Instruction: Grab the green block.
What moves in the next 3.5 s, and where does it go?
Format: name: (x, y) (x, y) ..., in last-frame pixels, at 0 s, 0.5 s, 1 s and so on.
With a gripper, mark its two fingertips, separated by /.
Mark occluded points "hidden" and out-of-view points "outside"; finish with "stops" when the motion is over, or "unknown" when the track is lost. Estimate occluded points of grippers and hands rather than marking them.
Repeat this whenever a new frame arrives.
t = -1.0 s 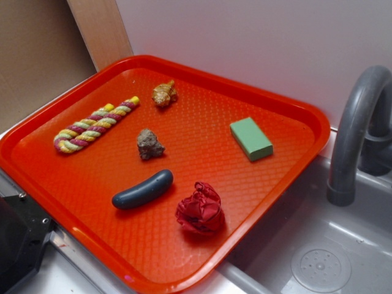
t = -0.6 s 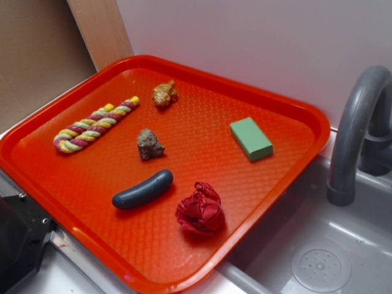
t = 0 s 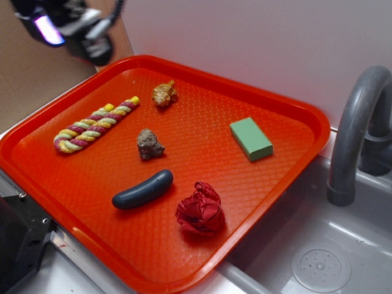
green block: (251, 139) (251, 139) (251, 139) (251, 139) (244, 141) (228, 138) (225, 114) (173, 42)
robot's right gripper: (70, 43)/(103, 55) (154, 81)/(209, 82) (187, 109)/(239, 101) (209, 126)/(258, 114) (228, 140)/(271, 130) (211, 142)/(245, 137) (217, 106)/(252, 111) (154, 13)/(185, 19)

